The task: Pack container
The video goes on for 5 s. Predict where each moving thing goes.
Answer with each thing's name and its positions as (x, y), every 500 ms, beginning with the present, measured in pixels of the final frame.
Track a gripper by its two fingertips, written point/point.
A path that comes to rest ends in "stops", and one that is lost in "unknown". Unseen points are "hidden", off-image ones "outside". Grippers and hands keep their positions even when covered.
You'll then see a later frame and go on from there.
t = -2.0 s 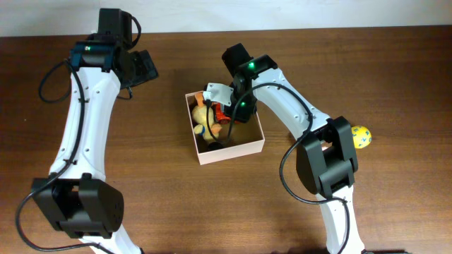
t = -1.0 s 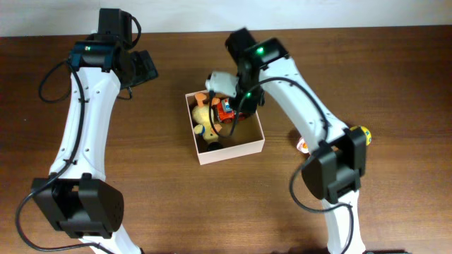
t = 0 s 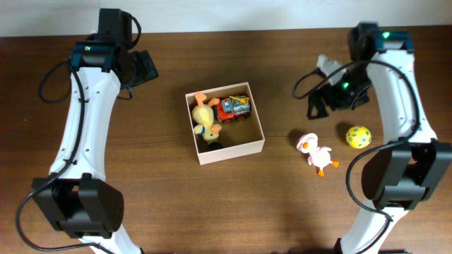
pink and white toy duck: (317, 153) (317, 153) (317, 154) (301, 144) (273, 128) (246, 113) (250, 114) (251, 120) (247, 132) (250, 133) (252, 134)
pale open cardboard box: (225, 123) (225, 123) (225, 123) (225, 123) (225, 123) (225, 123) (225, 124) (229, 124) (235, 125) stops
yellow plush duck: (206, 118) (206, 118) (206, 118) (206, 118) (206, 118) (206, 118) (206, 118) (210, 119) (215, 119) stops
robot's right gripper: (309, 118)/(335, 110) (303, 141)/(327, 135) (310, 148)/(314, 147) (311, 113)/(311, 113) (261, 87)/(261, 87) (241, 105)/(241, 105) (247, 103)/(247, 103) (246, 116)/(246, 116) (242, 127)/(242, 127) (250, 126)/(250, 126) (242, 131)/(262, 122)

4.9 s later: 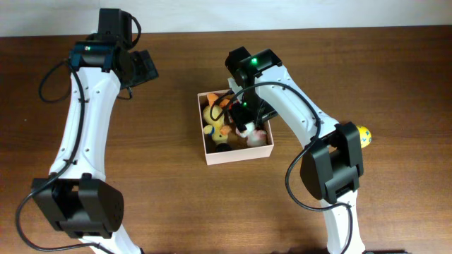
yellow ball with blue spots: (358, 137) hidden hidden (358, 137) (359, 127) (361, 117) (286, 88) (236, 104) (234, 132) (237, 140) (240, 140)
robot's right gripper: (241, 131)/(261, 122) (263, 105)/(295, 93) (348, 88)/(387, 92) (360, 112)/(394, 123) (350, 141)/(369, 148) (356, 125)/(360, 126) (277, 83)/(281, 82) (231, 109)/(234, 105) (232, 141)/(235, 137) (227, 146)/(239, 132) (226, 147)/(240, 131)

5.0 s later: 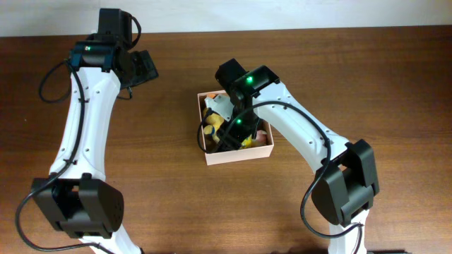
robot's right gripper: (226, 147)/(240, 131) (225, 145)/(244, 125) (283, 67)/(315, 55) (314, 62)/(348, 55) (314, 62)/(348, 55) (313, 61)/(347, 54) (330, 26)/(378, 8) (341, 100)/(393, 83) (321, 147)/(364, 135) (316, 154)/(357, 144) (315, 154)/(355, 144)

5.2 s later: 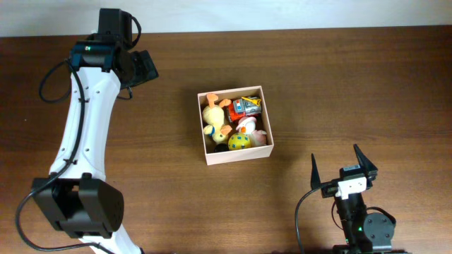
robot's left gripper: (113, 84)/(148, 71) (113, 84)/(148, 71) (113, 84)/(148, 71) (113, 84)/(148, 71) (113, 84)/(148, 71) (113, 84)/(148, 71) (111, 84)/(145, 70) (104, 68)/(139, 55) (71, 42)/(116, 30) (80, 87)/(123, 76) (88, 121)/(129, 112)

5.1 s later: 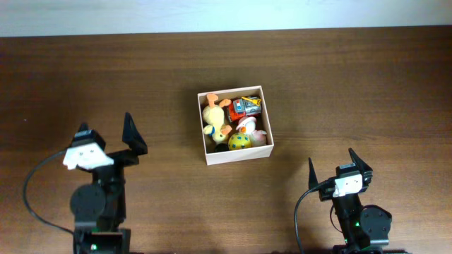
robot's left gripper: (85, 124)/(127, 115) (87, 142)/(128, 134) (90, 149)/(130, 141) (88, 151)/(130, 143) (97, 152)/(138, 146) (108, 154)/(147, 150) (113, 159)/(151, 156) (117, 166)/(154, 164) stops

